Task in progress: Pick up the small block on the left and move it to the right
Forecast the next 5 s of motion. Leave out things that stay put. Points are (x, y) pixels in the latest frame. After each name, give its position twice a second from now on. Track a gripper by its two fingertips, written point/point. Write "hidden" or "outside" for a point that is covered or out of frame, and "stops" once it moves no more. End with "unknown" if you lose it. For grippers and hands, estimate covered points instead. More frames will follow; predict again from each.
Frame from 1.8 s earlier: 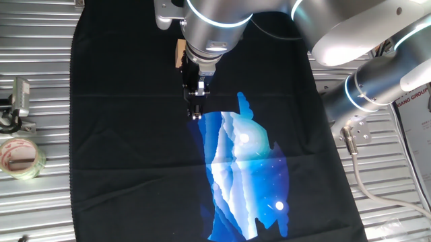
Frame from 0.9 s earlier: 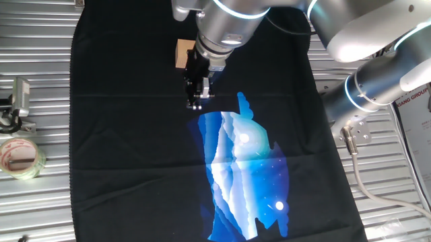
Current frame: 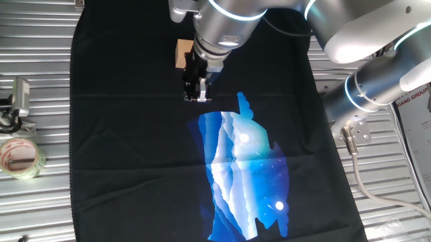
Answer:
gripper: (186, 98)/(186, 98) (188, 98)/(188, 98) (195, 90)/(195, 90) (198, 84)/(198, 84) (198, 83)/(198, 83) (199, 78)/(199, 78) (200, 76)/(200, 76) (199, 76)/(199, 76) (200, 77)/(199, 75) (201, 80)/(199, 73) (204, 88)/(197, 62)

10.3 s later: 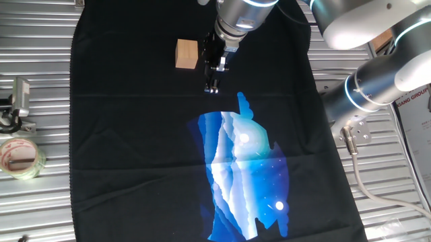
gripper: (206, 90)/(204, 58) (208, 86)/(204, 54) (209, 80)/(205, 49) (207, 75)/(202, 45) (201, 71)/(195, 42) (201, 66)/(195, 37) (198, 64)/(192, 36) stops

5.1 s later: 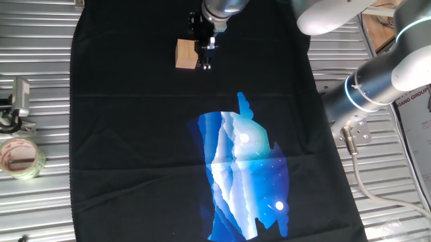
gripper: (197, 66)/(189, 34) (196, 65)/(191, 34) (196, 63)/(192, 35) (196, 64)/(192, 35) (195, 64)/(191, 35) (196, 64)/(192, 35) (196, 63)/(191, 35) (192, 60)/(187, 33) (190, 62)/(185, 35) stops

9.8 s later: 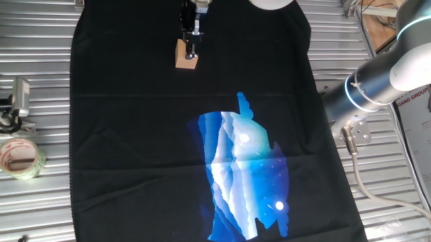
gripper: (186, 58)/(182, 32) (186, 59)/(182, 33) (185, 64)/(182, 38) (185, 64)/(181, 39) (182, 65)/(180, 45) (182, 66)/(179, 46) stops

